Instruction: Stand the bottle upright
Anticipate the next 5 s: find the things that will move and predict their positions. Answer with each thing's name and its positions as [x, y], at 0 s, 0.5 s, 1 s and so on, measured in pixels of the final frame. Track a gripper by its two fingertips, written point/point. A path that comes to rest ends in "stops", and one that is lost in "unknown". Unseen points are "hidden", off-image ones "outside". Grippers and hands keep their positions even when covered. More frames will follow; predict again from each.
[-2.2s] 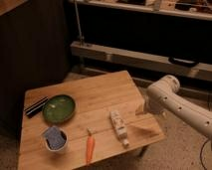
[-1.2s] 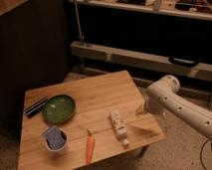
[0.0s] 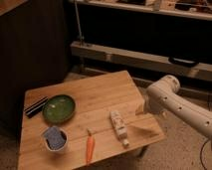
robot's right gripper: [161, 117]/[137, 114] [161, 117]/[137, 114] [157, 117]/[134, 115] [153, 127]/[129, 127] [146, 133]/[122, 139] [141, 136]/[118, 143] [138, 136]/[116, 145] [136, 136]/[115, 144] [132, 137]/[117, 143] stops

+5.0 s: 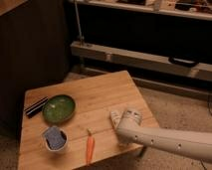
small white bottle: [119, 128] [120, 127] [121, 126] [124, 118] [127, 110] [129, 106] [129, 107] [129, 111] [131, 118] [132, 122] [132, 125]
robot's right gripper: [132, 137]/[117, 143] [129, 139]/[120, 142] [131, 135]/[121, 139] [136, 119]/[127, 124] [140, 108]/[130, 113] [140, 104]/[131, 109] [141, 106]/[133, 111] [142, 111]/[133, 115] [145, 116]/[136, 121] [145, 120]/[136, 125] [148, 120]/[134, 128]

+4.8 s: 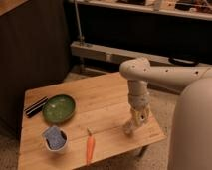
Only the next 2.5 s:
robot's right gripper: [146, 121]/[136, 127] [150, 118]/[131, 129] [149, 117]/[130, 129] [151, 115]/[131, 126] [156, 110]/[134, 115] [161, 105]/[138, 105]

